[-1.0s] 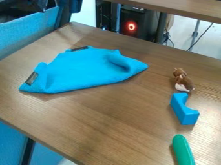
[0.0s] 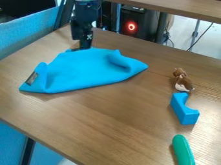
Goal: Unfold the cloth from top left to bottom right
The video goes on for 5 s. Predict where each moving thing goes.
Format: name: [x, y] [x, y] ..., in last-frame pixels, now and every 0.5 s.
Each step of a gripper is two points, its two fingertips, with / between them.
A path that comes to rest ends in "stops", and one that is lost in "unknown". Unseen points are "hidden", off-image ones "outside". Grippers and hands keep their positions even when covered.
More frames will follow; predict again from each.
blue cloth: [84, 70] [84, 70] [84, 70] [84, 70] [84, 70] [84, 70] [84, 70] [83, 70] [83, 68] [82, 64] [84, 68]
black robot gripper: [85, 49]/[77, 39] [85, 44]/[76, 34] [84, 42]/[75, 33] [84, 46]/[76, 36] [84, 50]/[77, 39] [83, 50]/[76, 39] [82, 51]/[75, 40] [82, 52]/[76, 43] [80, 49]/[77, 48] [77, 40]/[75, 39] [88, 62]/[85, 60]

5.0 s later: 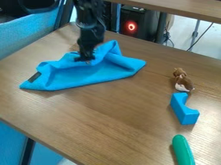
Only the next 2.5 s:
blue cloth: [84, 68] [85, 73] [86, 79] [85, 85] [87, 93] [88, 96]
black robot gripper: [88, 62]/[85, 60] [84, 88]/[83, 85] [88, 101]/[86, 97] [99, 104]/[97, 102] [95, 87]/[88, 80] [74, 54]/[65, 47]

